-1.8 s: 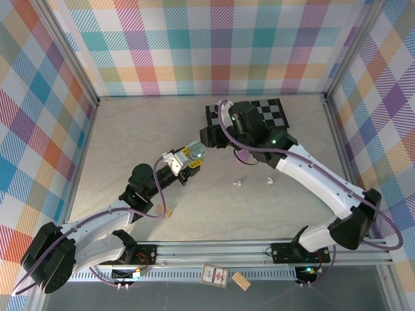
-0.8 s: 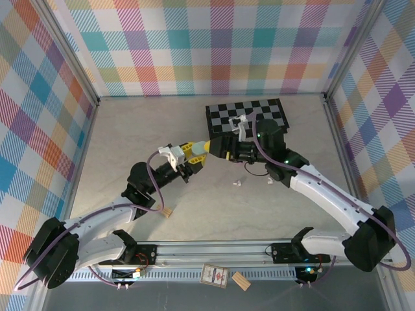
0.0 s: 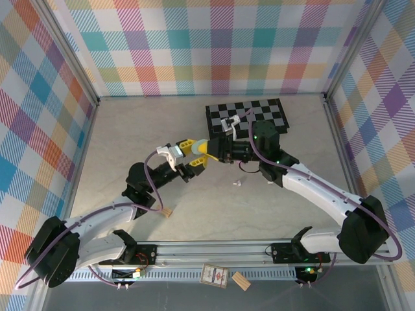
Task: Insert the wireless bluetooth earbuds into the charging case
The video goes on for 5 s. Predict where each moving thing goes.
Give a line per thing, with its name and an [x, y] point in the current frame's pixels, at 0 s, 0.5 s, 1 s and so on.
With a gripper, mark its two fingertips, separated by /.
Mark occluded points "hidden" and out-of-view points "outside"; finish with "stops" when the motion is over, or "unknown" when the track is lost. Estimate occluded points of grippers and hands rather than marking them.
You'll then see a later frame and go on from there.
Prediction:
green charging case: [200, 147] [212, 151] [220, 160] [224, 161] [228, 160] [228, 160] [228, 160] [228, 160] [228, 160] hidden [228, 160]
white charging case: hidden [171, 167] [171, 167] [171, 167] [171, 167] hidden hidden [196, 160] [209, 159] [211, 159] [213, 161]
robot's left gripper: [199, 144]/[207, 156] [182, 152]/[199, 172] [166, 163]/[187, 169] [162, 159]/[185, 163] [164, 157]/[183, 164] [162, 164]/[178, 171] [168, 168]/[177, 172] [188, 161]/[196, 167] [206, 161]/[213, 170] stops
robot's right gripper: [201, 148]/[202, 150] [211, 151]/[214, 153] [217, 161]/[222, 162] [219, 159]/[229, 162] [222, 148]/[237, 149] [226, 156]/[241, 157] [227, 157]/[242, 158] [224, 154]/[237, 156] [217, 157]/[225, 161] [214, 158]/[219, 162] [216, 160]/[217, 160]

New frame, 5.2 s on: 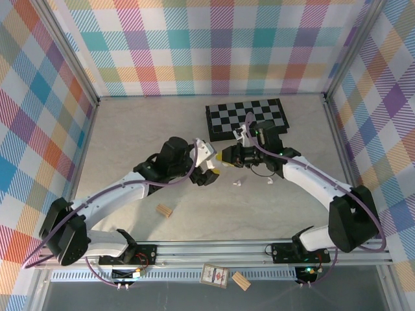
white charging case: [214, 161] [221, 153] [219, 153] [215, 157] [217, 158] [217, 162] stops
robot's left gripper: [207, 154]/[218, 172] [200, 148]/[212, 165] [215, 160]/[217, 172] [218, 164]/[219, 169] [218, 165]/[218, 167] [219, 170]/[219, 172] [218, 166]/[218, 173] [218, 160]/[218, 168] [218, 162]/[219, 166] [218, 165]/[219, 170] [217, 167]/[217, 172]
robot's right gripper: [218, 158]/[219, 159] [228, 150]/[229, 150] [227, 153]/[227, 152] [225, 156]/[225, 155] [226, 159]/[228, 153] [221, 166]/[223, 157] [222, 163]/[222, 161] [221, 161]/[221, 159] [219, 161]/[219, 159] [219, 158]/[221, 150] [218, 168]/[222, 150]

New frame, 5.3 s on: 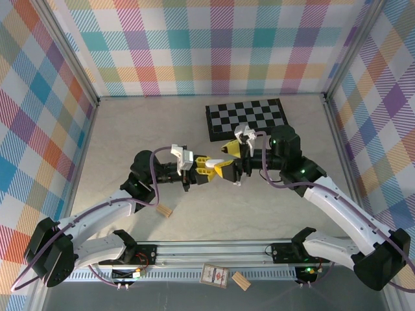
white earbud: [270, 181] [270, 181] [270, 181] [270, 181] [266, 182] [261, 184] [258, 185] [258, 186] [257, 187] [256, 189] [254, 195]
robot's left gripper: [217, 166]/[217, 171] [216, 169]/[216, 174] [213, 171]/[214, 176] stops
robot's right gripper: [216, 166]/[222, 150] [218, 153]/[228, 140] [250, 145]/[267, 146] [251, 169]/[264, 175] [261, 173]/[274, 180] [256, 176]/[268, 180] [250, 170]/[261, 173] [251, 177]/[262, 181] [246, 187]/[257, 190] [244, 180]/[258, 182] [243, 190]/[256, 192]

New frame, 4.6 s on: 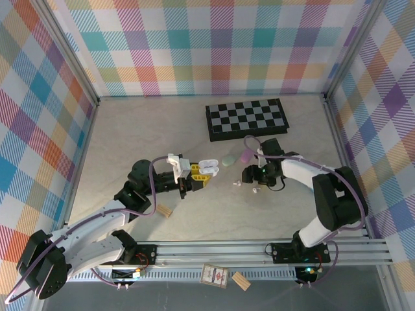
white charging case: [208, 168] [209, 167] [209, 167] [209, 167] [210, 168] [211, 168] [212, 168] [216, 168] stops
white earbud: [255, 190] [254, 196] [253, 196] [253, 196] [254, 197] [253, 198] [253, 198] [241, 169] [231, 168] [223, 168] [221, 170]
robot's left gripper: [210, 172]/[211, 176] [210, 172]/[211, 176] [210, 172]/[211, 176] [210, 172]/[211, 176] [212, 172]/[213, 177] [212, 172]/[213, 176] [213, 172]/[214, 176] [217, 172]/[218, 175] stops
robot's right gripper: [244, 181]/[257, 183] [243, 192]/[256, 194] [248, 188]/[258, 190] [248, 191]/[256, 193] [249, 193]/[256, 195] [251, 194]/[255, 195] [251, 188]/[255, 188] [246, 171]/[250, 170] [232, 167]/[236, 164] [224, 165]/[228, 161] [222, 168]/[226, 164]

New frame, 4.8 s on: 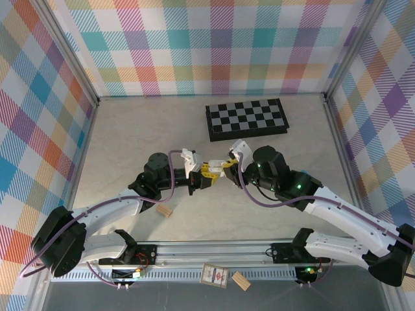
white charging case: [218, 168] [217, 168] [216, 168] [212, 170] stops
white earbud: [222, 170] [220, 170] [219, 170] [216, 172] stops
robot's left gripper: [217, 172]/[218, 176] [217, 173]/[218, 177] [217, 172]/[218, 176] [212, 173]/[213, 177] [210, 175]/[211, 179] stops
robot's right gripper: [224, 166]/[227, 162] [221, 170]/[225, 166] [230, 167]/[239, 160] [243, 166]/[254, 167] [236, 175]/[243, 177] [238, 184]/[244, 184] [246, 189]/[253, 189] [240, 184]/[247, 184] [242, 186]/[249, 186] [248, 187]/[249, 187] [241, 187]/[242, 188]

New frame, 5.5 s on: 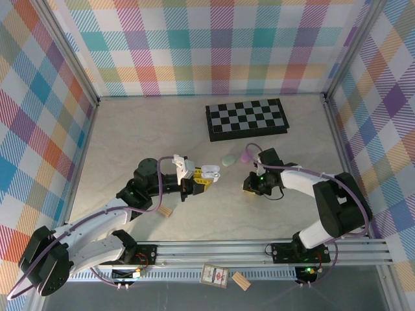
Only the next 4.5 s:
white earbud: [244, 187] [244, 187] [244, 187] hidden hidden hidden [233, 162] [220, 166] [213, 170] [211, 172]
robot's right gripper: [245, 189]/[248, 190] [253, 189]/[258, 191] [240, 179]/[250, 179] [242, 185]/[249, 185] [242, 184]/[246, 184] [244, 169]/[247, 169] [240, 156]/[243, 155] [221, 161]/[224, 159] [213, 165]/[215, 163] [210, 166]/[212, 164]

